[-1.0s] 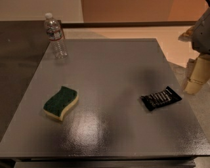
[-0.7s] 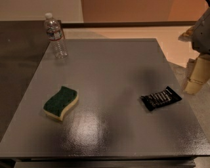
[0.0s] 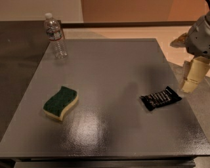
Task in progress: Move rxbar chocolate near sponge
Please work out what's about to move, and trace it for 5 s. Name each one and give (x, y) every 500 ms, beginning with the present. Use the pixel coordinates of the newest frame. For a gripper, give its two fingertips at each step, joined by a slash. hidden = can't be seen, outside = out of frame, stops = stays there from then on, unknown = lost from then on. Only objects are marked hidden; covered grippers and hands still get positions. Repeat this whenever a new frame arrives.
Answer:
black rxbar chocolate bar: (161, 99) (161, 99) (161, 99) (161, 99) (161, 99) (161, 99) (160, 98) (158, 96) (148, 93) (130, 94) (113, 95)
robot gripper: (170, 45)/(182, 92) (165, 52)/(181, 100) (161, 60)/(183, 107) (159, 66)/(182, 114) (156, 72)/(179, 120) (155, 83)/(170, 115) (156, 91)/(161, 105) (153, 90)/(158, 102) (144, 89)/(148, 96) (127, 90)/(130, 95) (110, 91)/(112, 94)

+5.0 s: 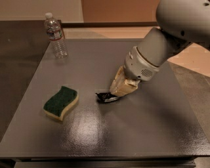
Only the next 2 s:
black rxbar chocolate bar: (113, 95) (102, 96) (91, 98) (89, 101) (89, 104)
robot gripper: (110, 91)/(112, 94) (98, 93)/(100, 96) (87, 95)/(88, 98) (85, 90)/(88, 105) (87, 71)/(94, 122)

